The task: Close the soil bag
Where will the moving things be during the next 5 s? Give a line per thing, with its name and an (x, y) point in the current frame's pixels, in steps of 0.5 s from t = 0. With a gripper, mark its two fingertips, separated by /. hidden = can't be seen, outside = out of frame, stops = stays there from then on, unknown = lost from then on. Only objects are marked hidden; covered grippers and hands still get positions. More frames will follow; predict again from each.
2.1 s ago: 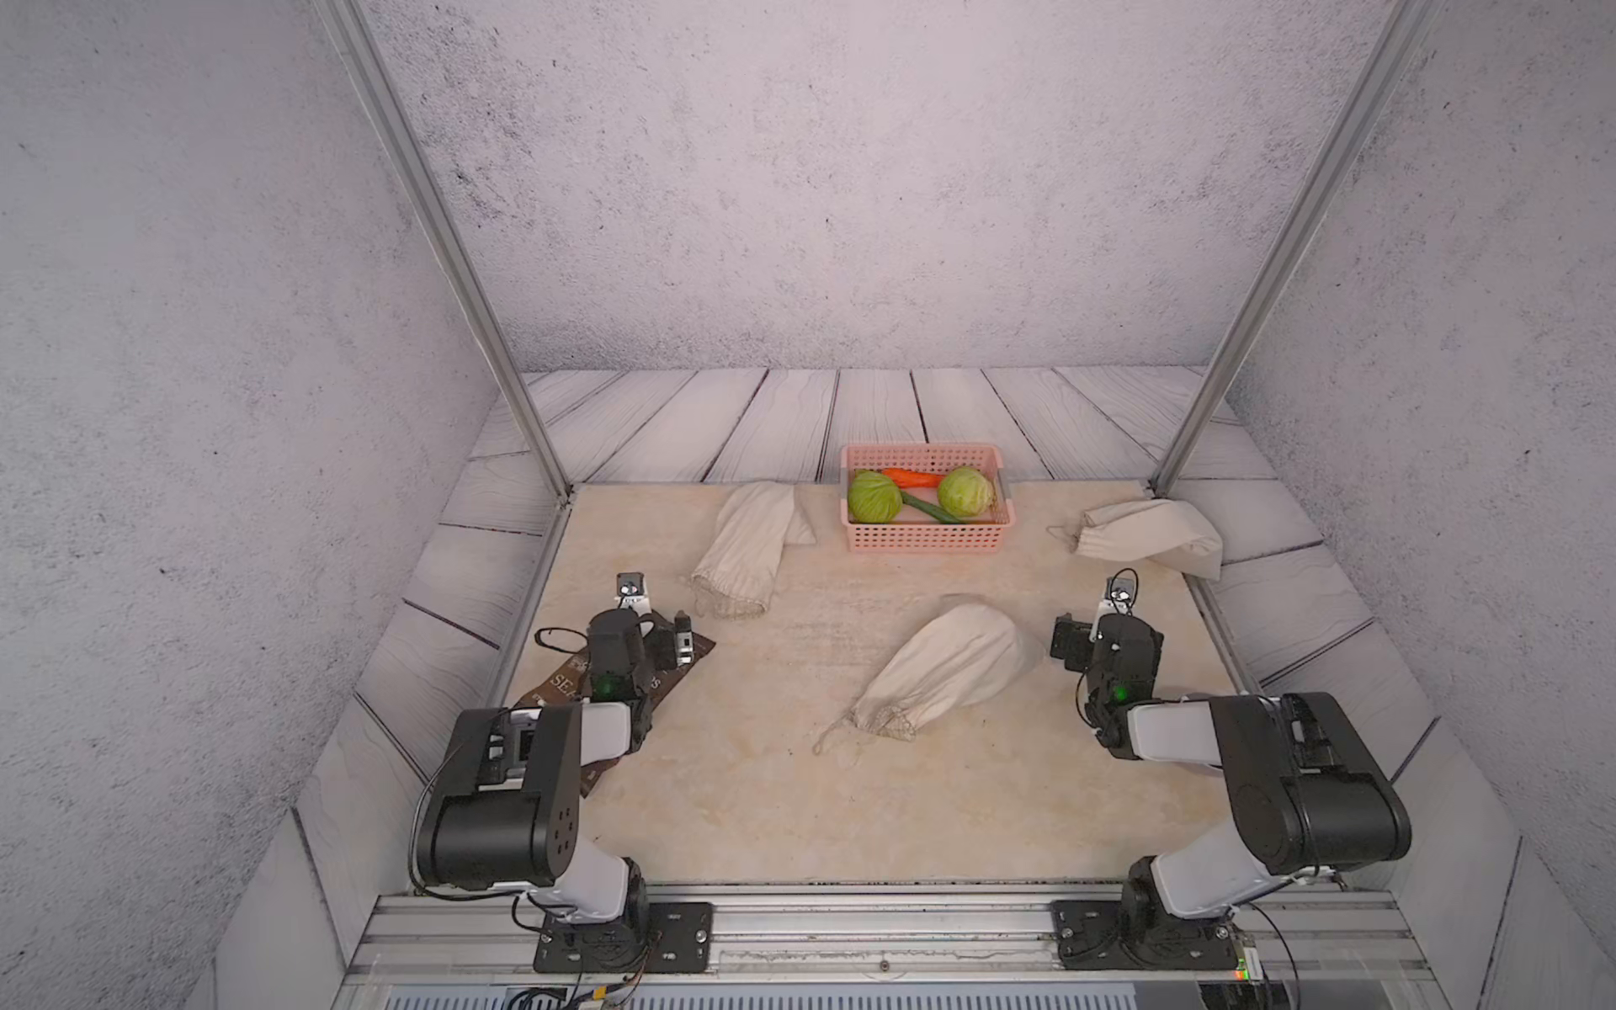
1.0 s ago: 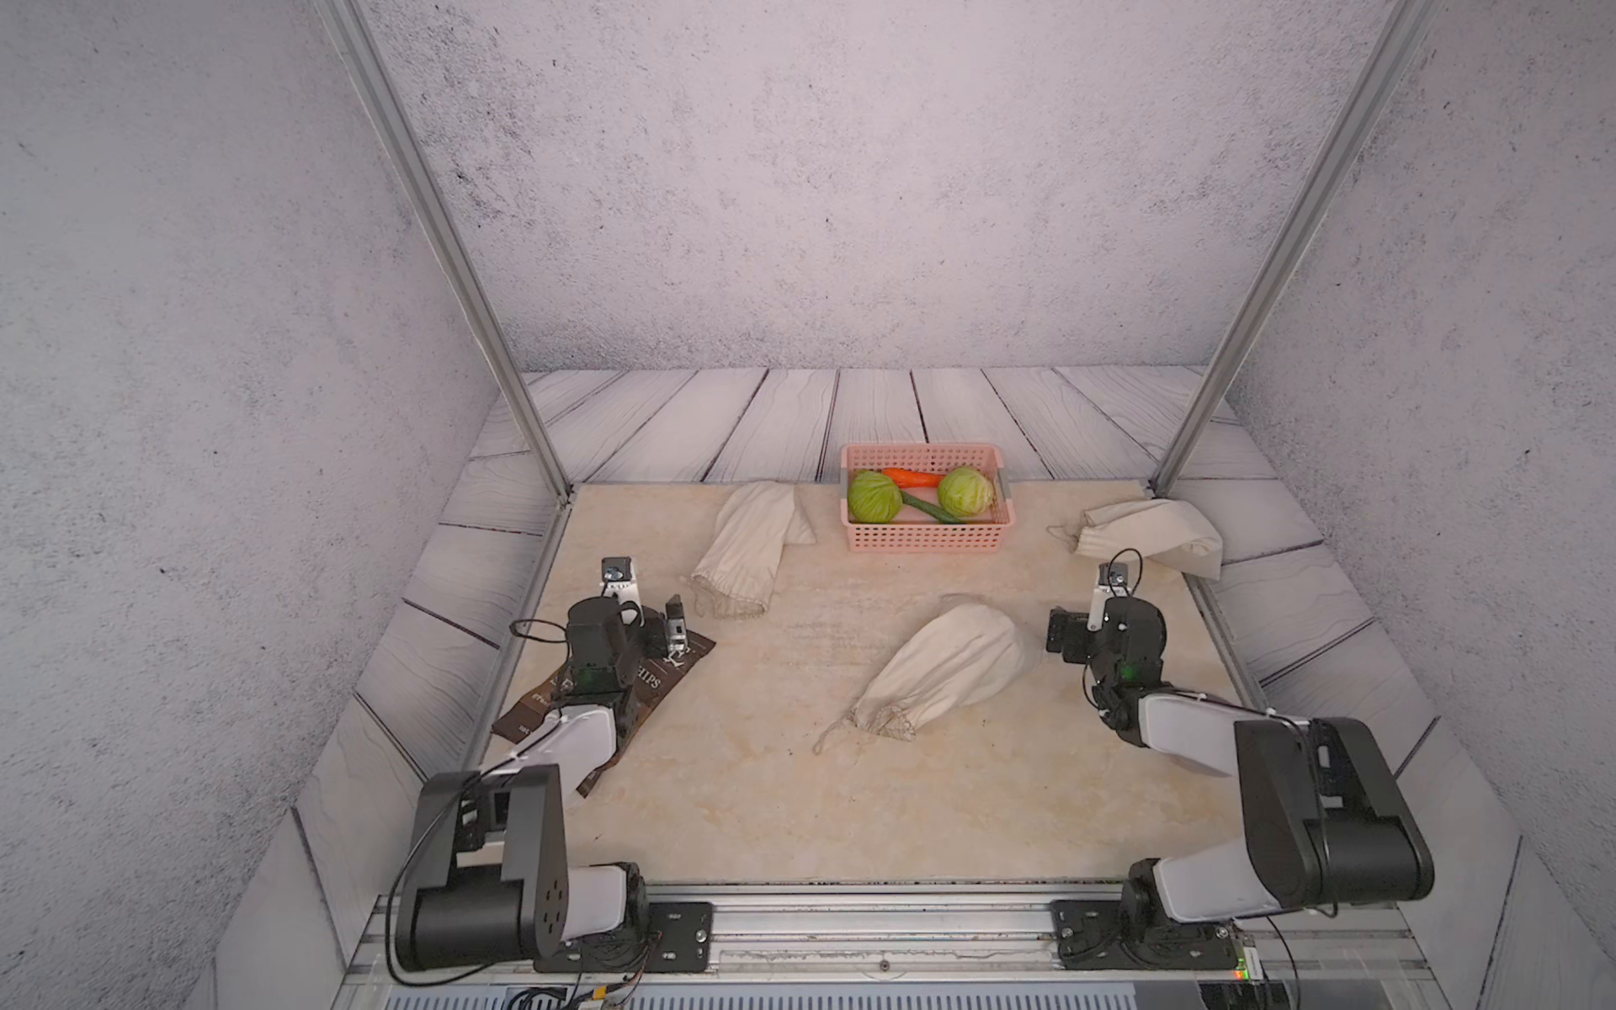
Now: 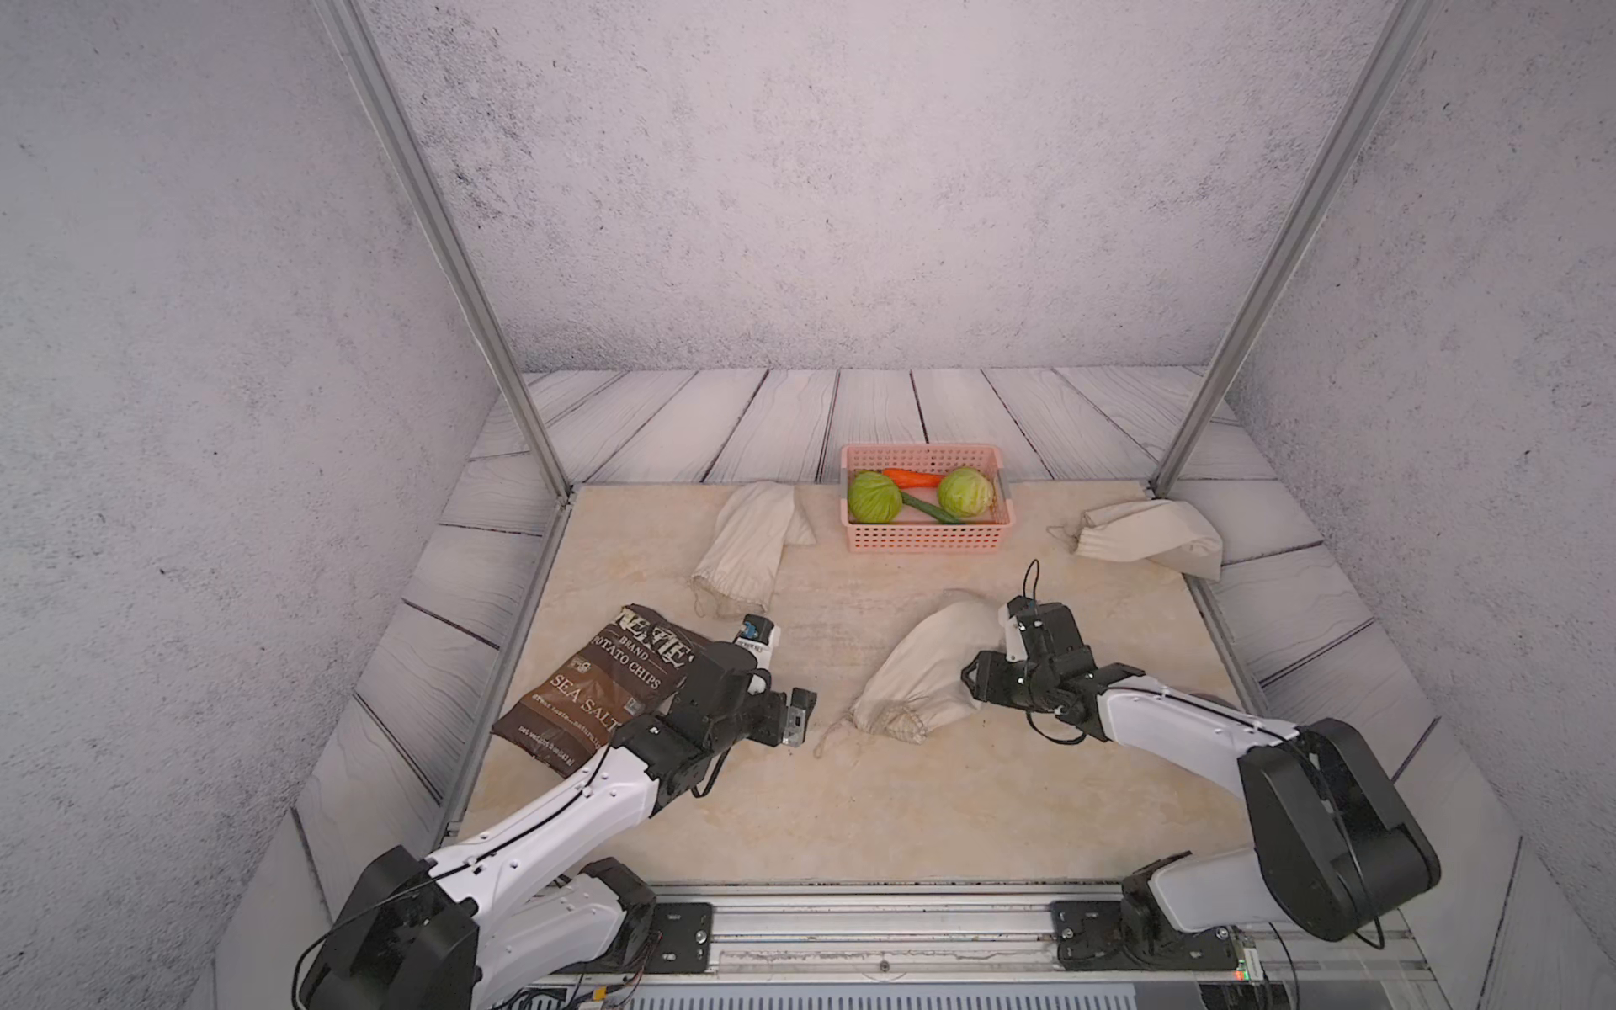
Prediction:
beige drawstring cloth bag: (934, 664) (943, 629) (939, 629) (938, 629) (938, 624) (919, 621) (903, 622) (898, 623) (890, 625) (874, 631) (876, 621)
robot's left gripper: (754, 682)/(814, 698) (817, 693)/(855, 718) (845, 693)/(872, 714) (849, 691)/(855, 695) (835, 636)/(836, 637) (841, 593)/(842, 593) (843, 572)/(844, 572) (814, 563)/(815, 564) (817, 549)/(818, 550) (824, 549)/(825, 550) (808, 546)/(809, 546)
robot's right gripper: (961, 670)/(986, 677) (976, 620)/(977, 621) (971, 619)/(972, 620) (972, 618)/(973, 618) (996, 594)/(1022, 598) (940, 622)/(987, 588) (890, 644)/(923, 603) (950, 571)/(964, 564) (909, 598)/(953, 559) (841, 605)/(878, 564) (913, 566)/(923, 559)

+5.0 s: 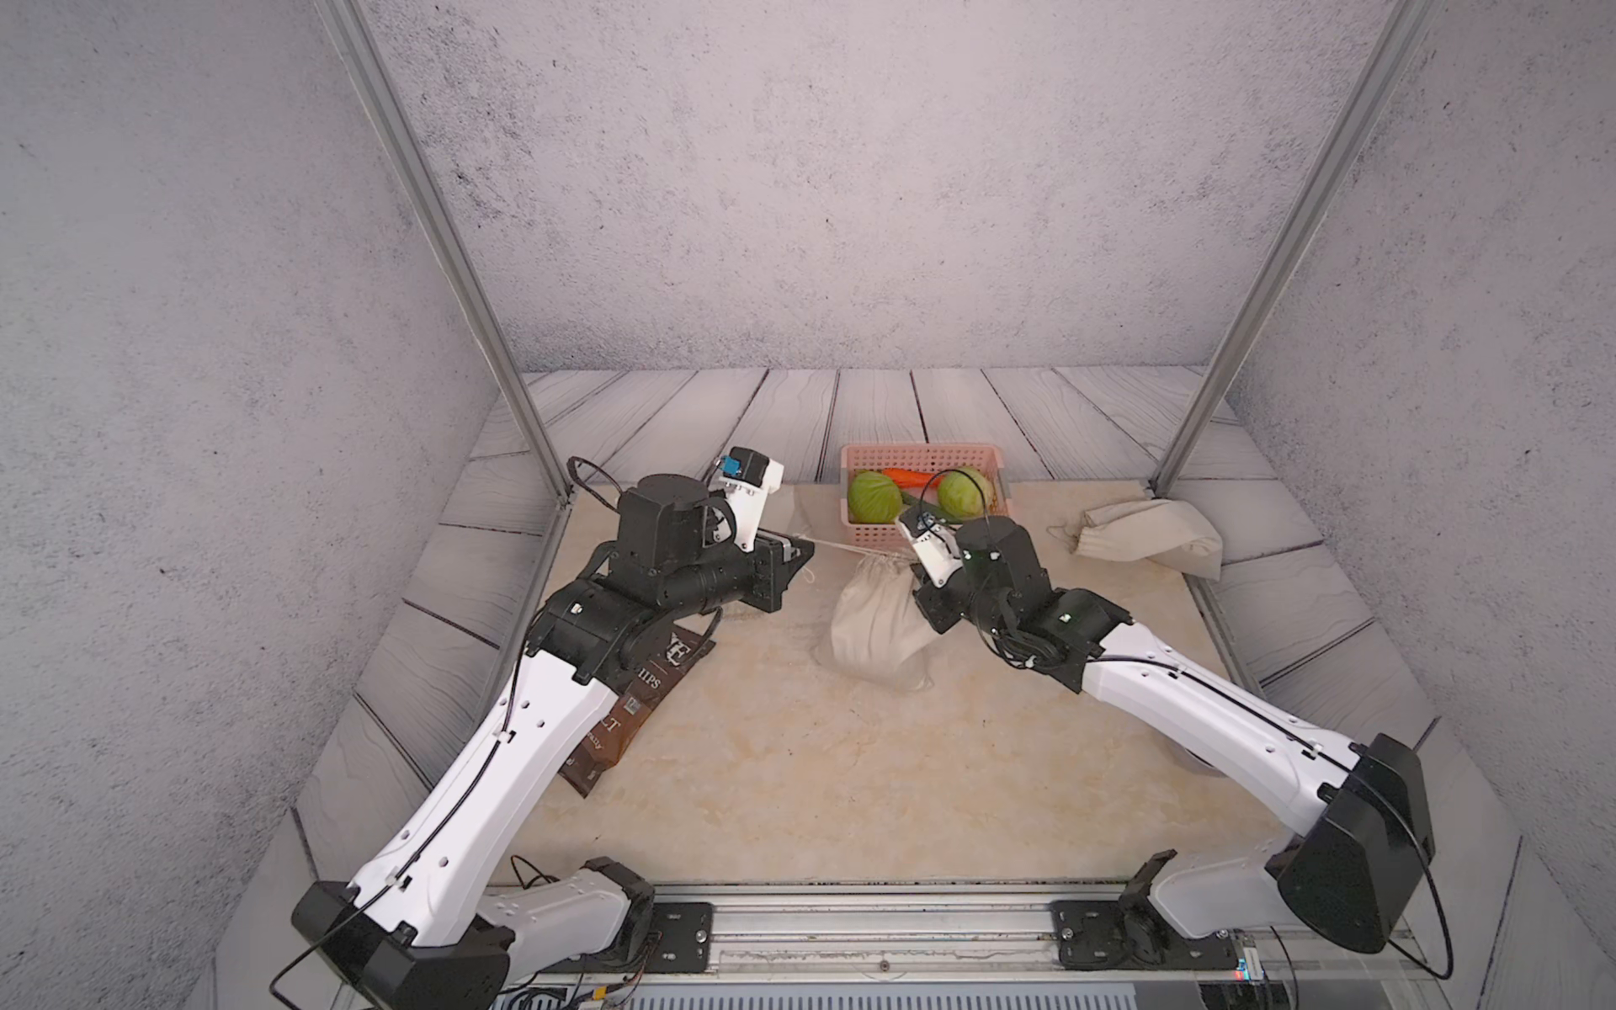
beige drawstring cloth bag: (876, 621) (877, 627) (878, 633) (891, 633) (907, 632) (923, 631) (923, 630) (919, 627) stops
robot's left gripper: (808, 546)/(809, 546) (820, 523)/(820, 524) (831, 521)/(832, 521) (811, 519)/(812, 519) (764, 526)/(765, 526) (772, 560)/(773, 560) (817, 509)/(818, 509) (835, 498)/(836, 498) (831, 495)/(832, 495) (800, 520)/(801, 521) (833, 519)/(834, 519)
robot's right gripper: (913, 566)/(923, 559) (907, 596)/(936, 573) (845, 573)/(884, 537) (855, 546)/(869, 536) (906, 527)/(917, 521) (907, 558)/(917, 551) (929, 573)/(969, 545) (871, 588)/(907, 543) (852, 560)/(871, 542) (915, 529)/(920, 526) (928, 543)/(938, 537)

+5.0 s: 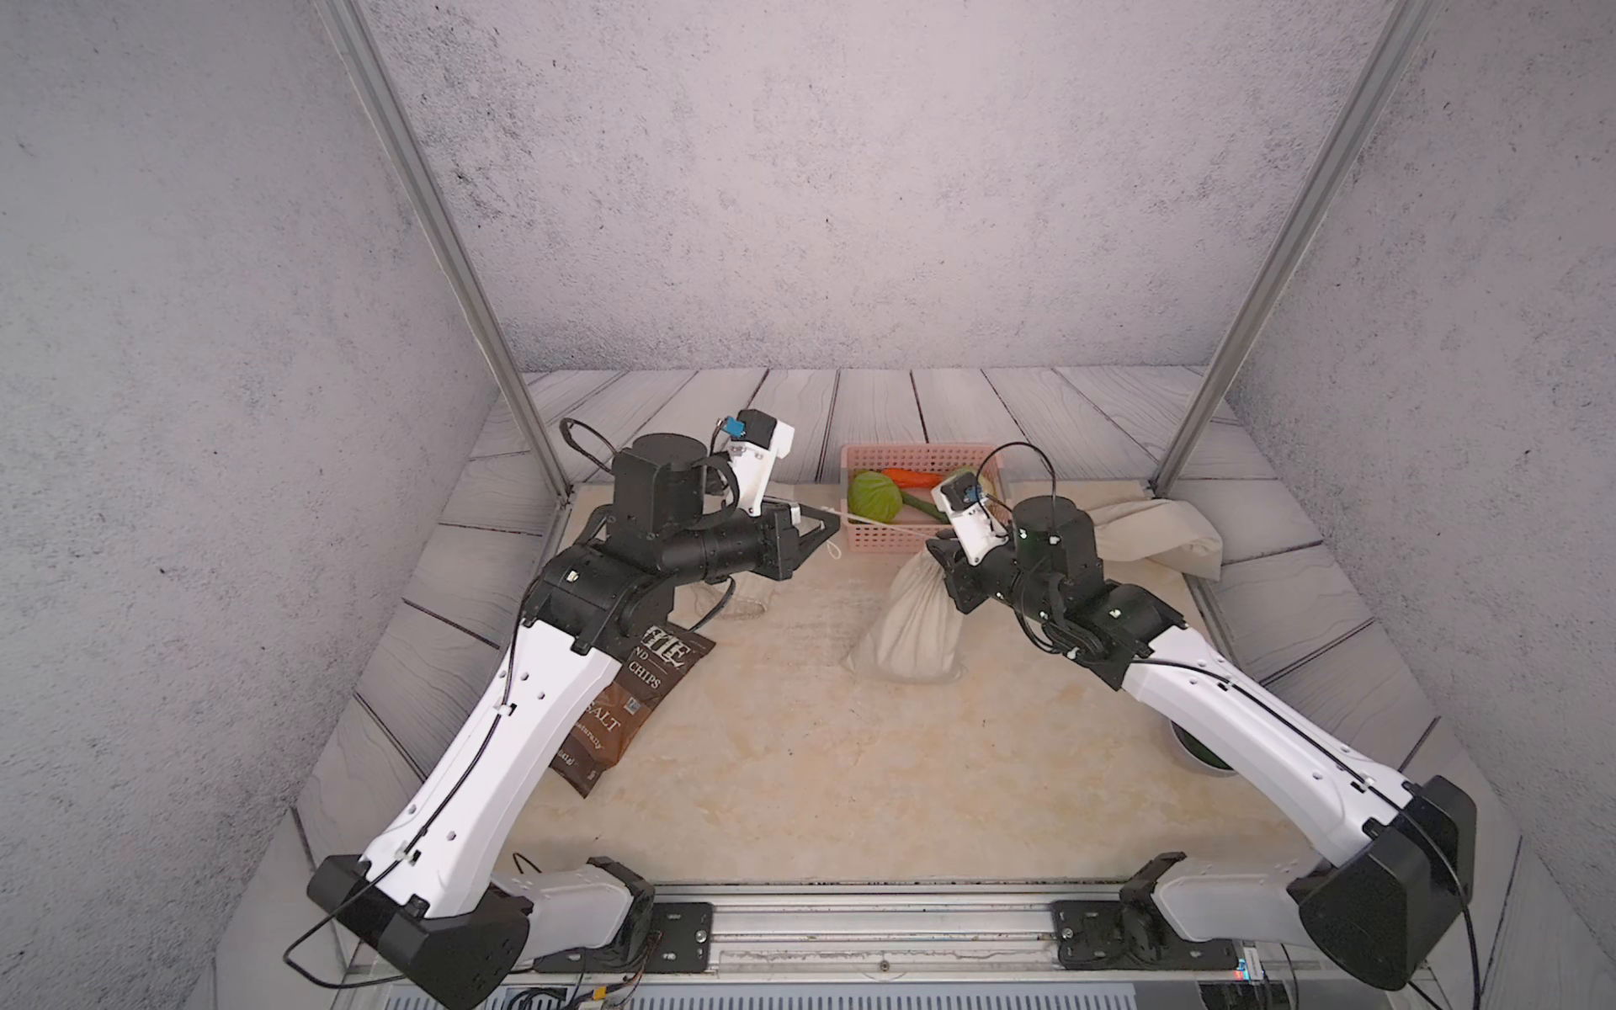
beige drawstring cloth bag: (912, 621) (912, 625) (913, 630) (914, 634) (928, 631) (943, 646) (960, 714) stops
robot's left gripper: (833, 519)/(834, 519) (884, 462)/(885, 463) (888, 460)/(889, 460) (868, 472)/(869, 472) (809, 469)/(811, 469) (815, 523)/(816, 523) (854, 637)/(854, 637) (779, 609)/(812, 603) (660, 621)/(694, 597) (698, 602)/(713, 589) (715, 555)/(716, 554)
robot's right gripper: (928, 543)/(938, 537) (914, 550)/(941, 529) (887, 535)/(908, 521) (912, 528)/(917, 526) (944, 497)/(951, 494) (962, 527)/(967, 524) (975, 647)/(979, 646) (994, 646)/(1037, 642) (981, 620)/(1038, 611) stops

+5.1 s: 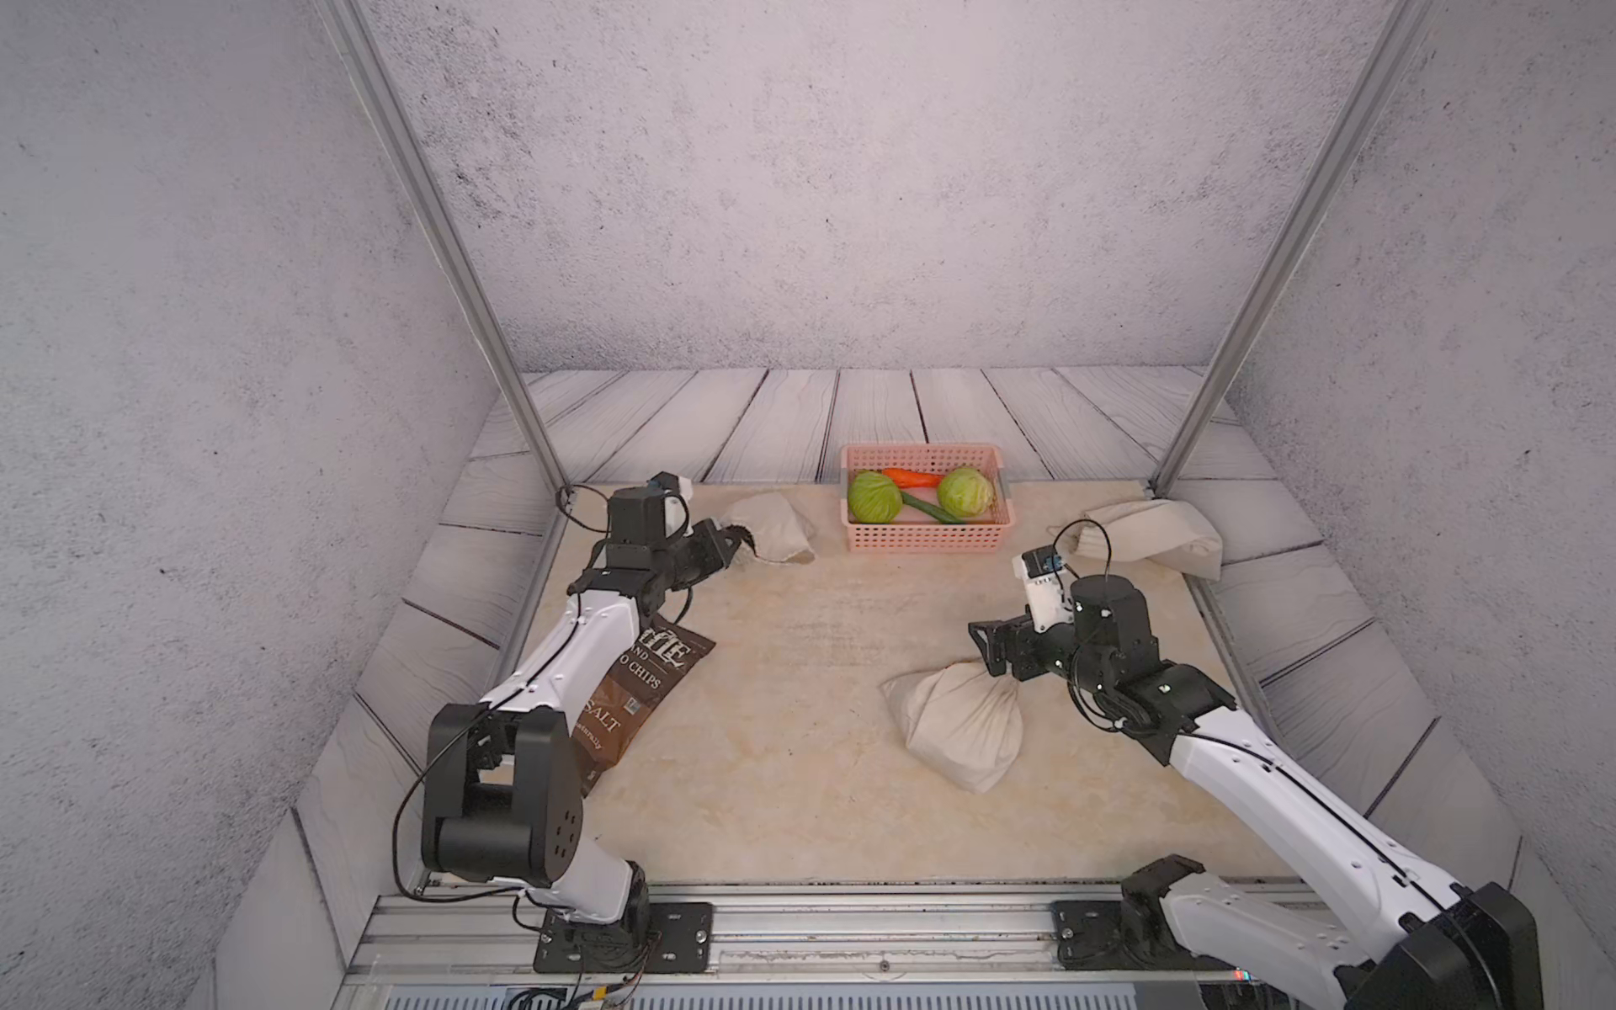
beige drawstring cloth bag: (765, 530) (802, 584) (808, 610) (809, 612) (814, 614) (823, 612) (833, 611) (830, 606) (852, 624) (873, 607) (905, 603)
robot's left gripper: (738, 541)/(739, 540) (793, 567)/(795, 567) (801, 605)/(803, 605) (798, 622)/(802, 622) (802, 632)/(806, 632) (774, 600)/(775, 600) (806, 507)/(808, 507) (838, 505)/(839, 505) (838, 505)/(840, 506) (800, 499)/(801, 500) (755, 477)/(756, 477)
robot's right gripper: (967, 626)/(1022, 611) (897, 619)/(947, 581) (827, 635)/(858, 575) (820, 603)/(821, 602) (826, 594)/(826, 594) (865, 574)/(866, 574) (898, 547)/(924, 522) (848, 558)/(878, 518) (818, 538)/(838, 513) (851, 525)/(857, 519) (910, 482)/(917, 476)

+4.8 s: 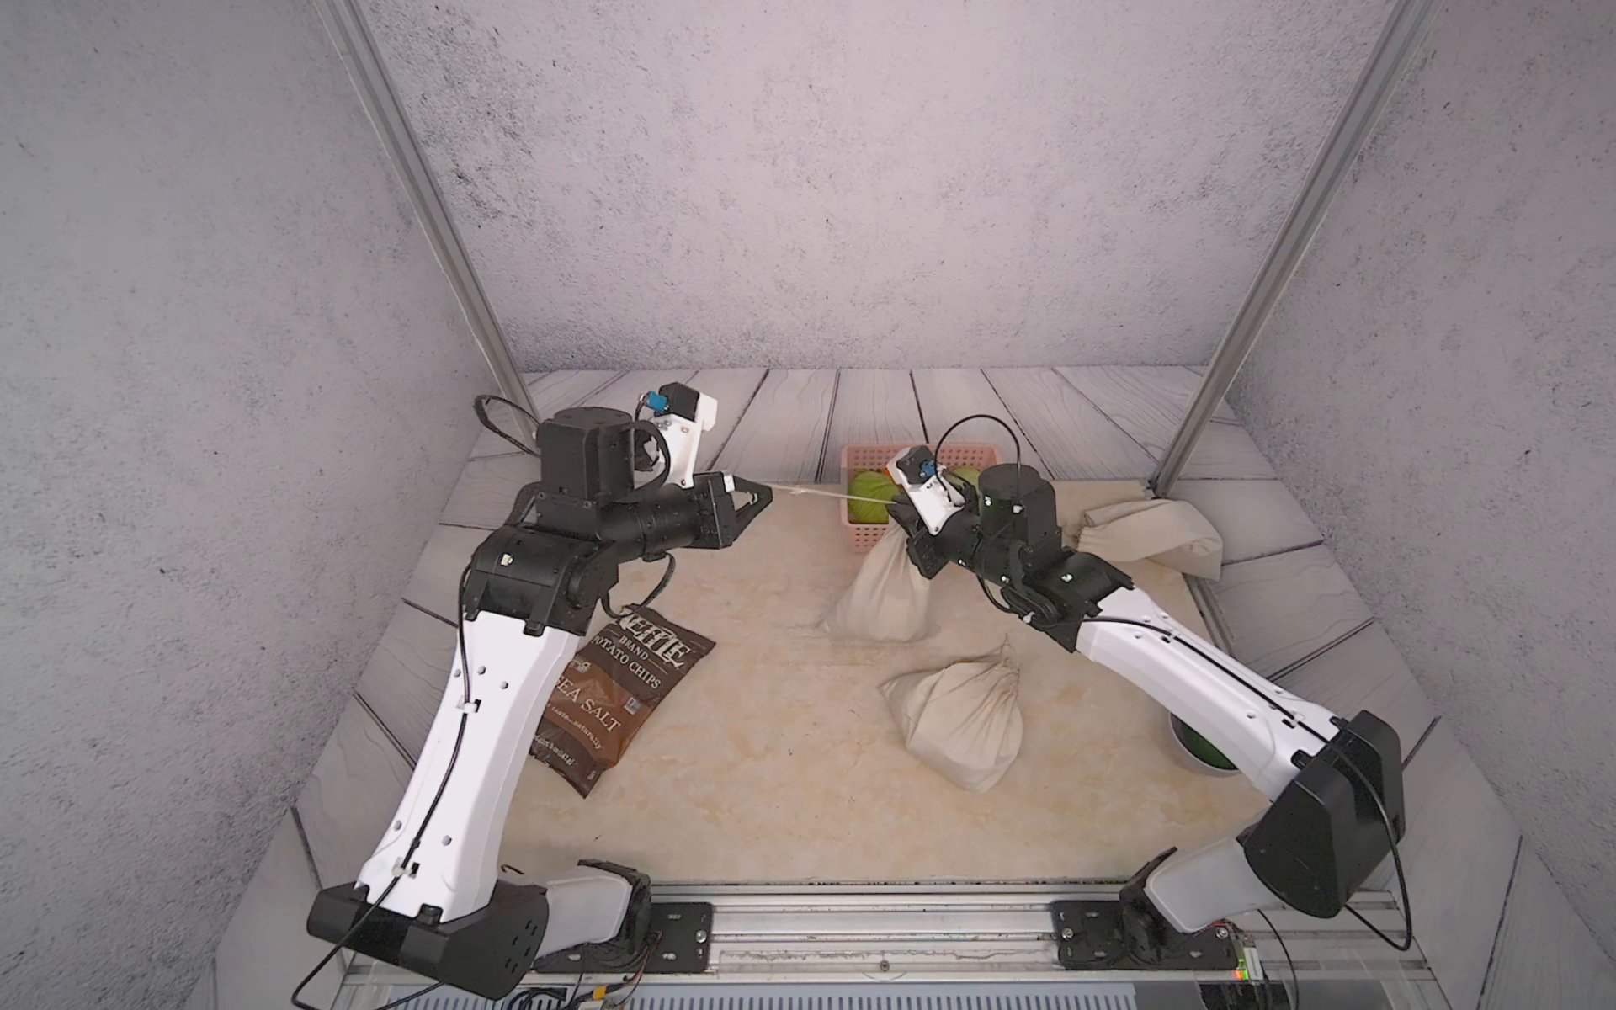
beige drawstring cloth bag: (884, 591) (937, 621) (939, 629) (939, 634) (939, 641) (939, 641) (935, 632) (930, 633) (896, 626) stops
robot's left gripper: (762, 491)/(764, 491) (760, 521)/(761, 521) (783, 600)/(805, 605) (854, 568)/(893, 593) (898, 577)/(919, 596) (913, 585)/(914, 586) (871, 579)/(873, 580) (875, 551)/(876, 552) (886, 533)/(888, 534) (885, 537)/(887, 538) (854, 535)/(856, 536)
robot's right gripper: (892, 506)/(898, 501) (906, 516)/(911, 512) (941, 563)/(944, 561) (932, 575)/(935, 573) (929, 580)/(932, 578) (936, 580)/(939, 578) (903, 565)/(908, 560) (917, 562)/(931, 547) (903, 563)/(928, 537) (869, 545)/(886, 527) (882, 524)/(888, 520)

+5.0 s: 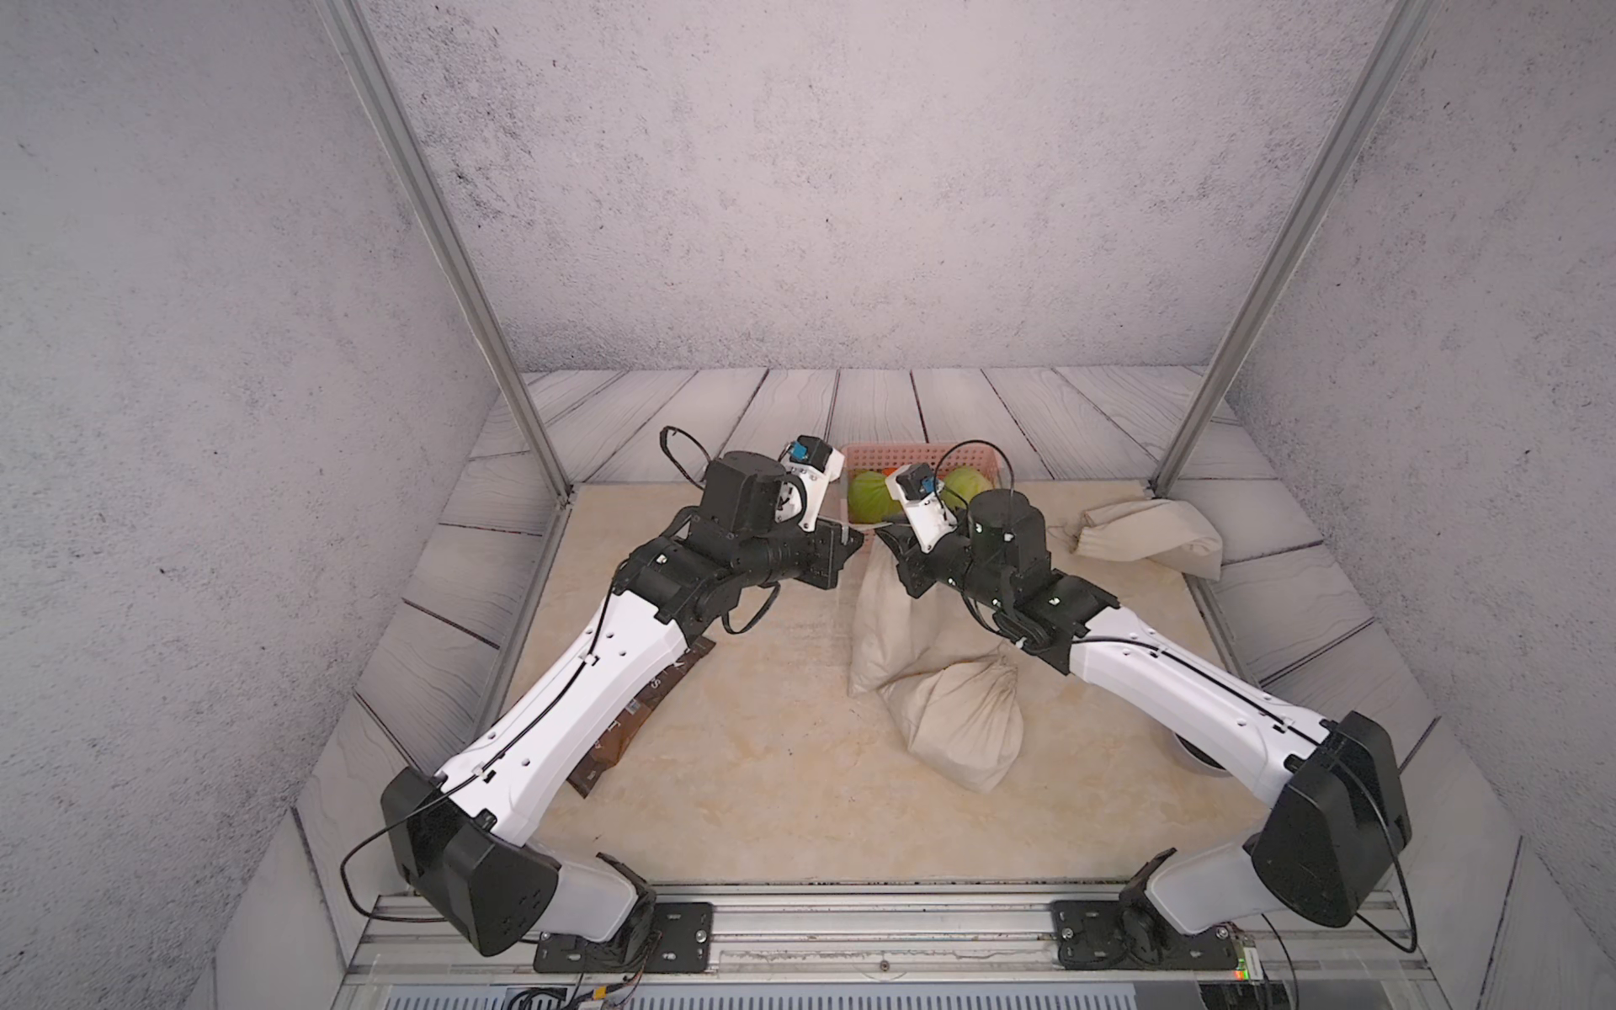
beige drawstring cloth bag: (894, 619) (891, 623) (889, 626) (891, 626) (887, 624) (870, 610) (860, 628) (825, 672) (805, 692) stops
robot's left gripper: (854, 535)/(856, 536) (849, 544)/(851, 545) (872, 538)/(873, 538) (882, 534)/(884, 534) (856, 532)/(857, 532) (828, 511)/(829, 512) (796, 549)/(798, 549) (716, 654)/(718, 654) (657, 703)/(708, 670) (635, 621)/(706, 612) (655, 630)/(723, 628)
robot's right gripper: (882, 524)/(888, 520) (880, 537)/(884, 533) (902, 548)/(919, 532) (872, 551)/(896, 528) (881, 532)/(885, 529) (873, 514)/(880, 507) (853, 553)/(858, 546) (949, 578)/(994, 554) (1080, 548)/(1144, 545) (1073, 538)/(1129, 531) (1117, 551)/(1117, 551)

